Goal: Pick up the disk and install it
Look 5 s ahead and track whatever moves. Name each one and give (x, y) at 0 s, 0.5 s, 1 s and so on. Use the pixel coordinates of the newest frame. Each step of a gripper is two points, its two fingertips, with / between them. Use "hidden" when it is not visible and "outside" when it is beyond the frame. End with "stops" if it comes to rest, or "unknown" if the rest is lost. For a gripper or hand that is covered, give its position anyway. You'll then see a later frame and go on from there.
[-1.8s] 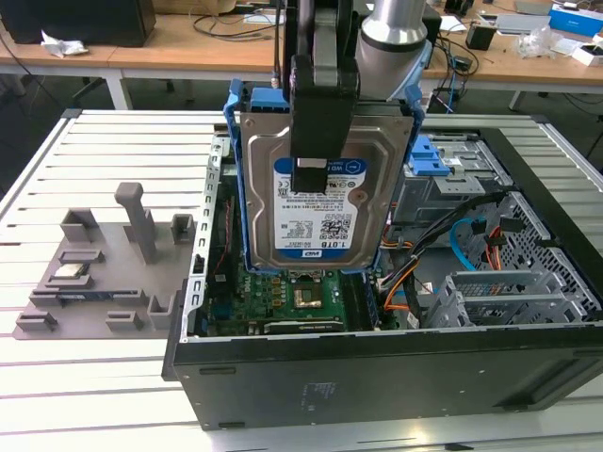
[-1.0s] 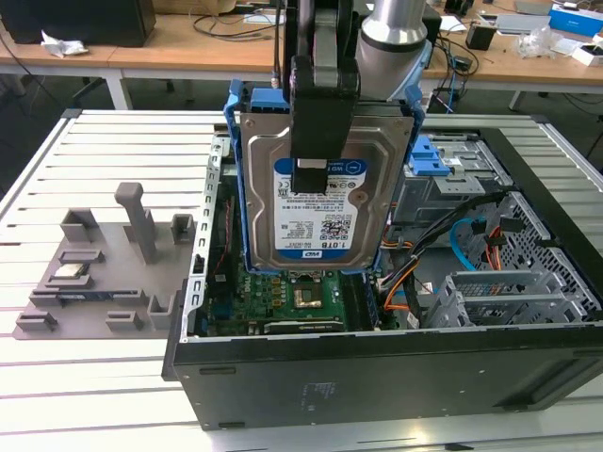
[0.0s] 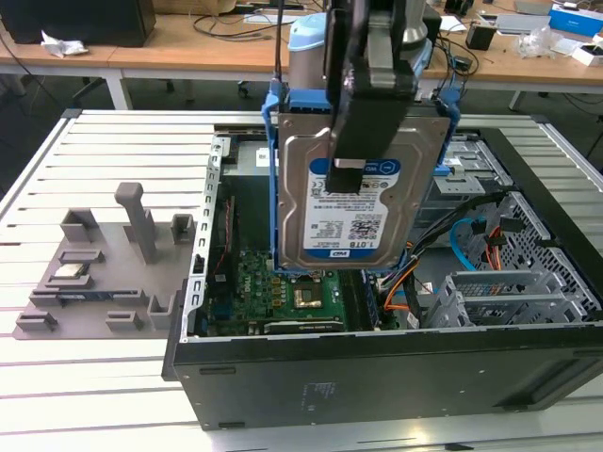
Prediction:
hard disk in blue caddy: (354, 186) (375, 186) (396, 186) (417, 186) (439, 186) (455, 186) (471, 186) (490, 186) (505, 186) (519, 186) (533, 186)
gripper: (351, 182)/(356, 205) (373, 181)/(379, 204) (392, 179)/(399, 203) (408, 179)/(416, 201) (427, 177)/(436, 200) (445, 176)/(455, 199) (458, 176)/(469, 198) (475, 175)/(487, 197) (490, 174)/(502, 197) (503, 174)/(517, 196) (516, 173)/(530, 195)

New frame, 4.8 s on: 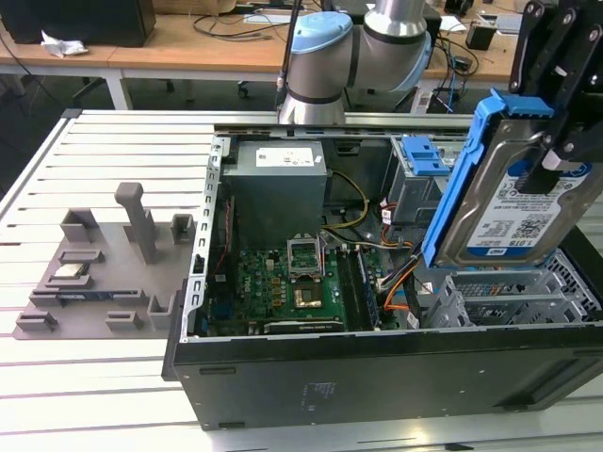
hard disk in blue caddy: (528, 186) (542, 186) (558, 186) (568, 186) (570, 186) (572, 187) (574, 190) (575, 195) (577, 200) (578, 204) (579, 205)
gripper: (511, 174)/(525, 196) (523, 173)/(538, 195) (541, 172)/(557, 194) (549, 171)/(565, 193) (551, 172)/(567, 193) (551, 172)/(569, 194) (554, 179)/(572, 200) (553, 186)/(571, 207) stops

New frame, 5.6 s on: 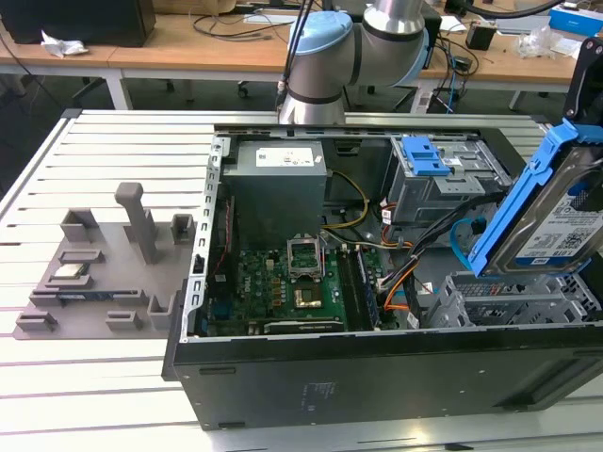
hard disk in blue caddy: (579, 205) (578, 207) (571, 217) (560, 228) (552, 236) (546, 243) (541, 249) (538, 253) (536, 256) stops
gripper: (558, 186)/(575, 207) (558, 186)/(575, 206) (551, 196)/(567, 216) (543, 206)/(559, 226) (536, 215)/(550, 235) (532, 220)/(546, 241) (529, 225)/(543, 245) (526, 230)/(539, 250) (524, 233)/(537, 253) stops

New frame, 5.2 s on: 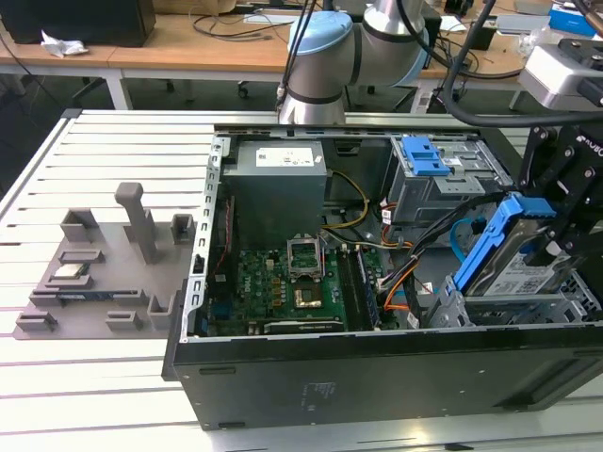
hard disk in blue caddy: (532, 259) (516, 278) (499, 298) (486, 314) stops
gripper: (521, 237)/(534, 257) (521, 238)/(533, 258) (519, 235)/(535, 261) (520, 236)/(535, 260) (525, 246)/(528, 251) (527, 248)/(527, 249) (527, 248)/(527, 249) (534, 248)/(534, 248) stops

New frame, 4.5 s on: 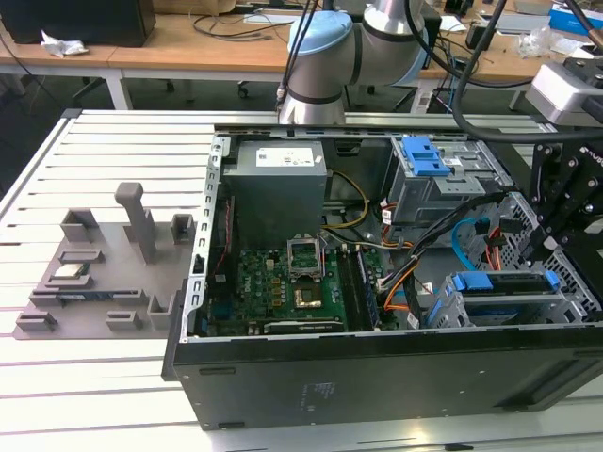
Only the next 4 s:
gripper: (532, 251)/(533, 251) (532, 251)/(532, 251) (530, 248)/(534, 254) (526, 241)/(539, 261) (523, 235)/(535, 254) (509, 213)/(520, 230) (505, 200)/(515, 216) (505, 199)/(516, 215) (505, 205)/(516, 221)

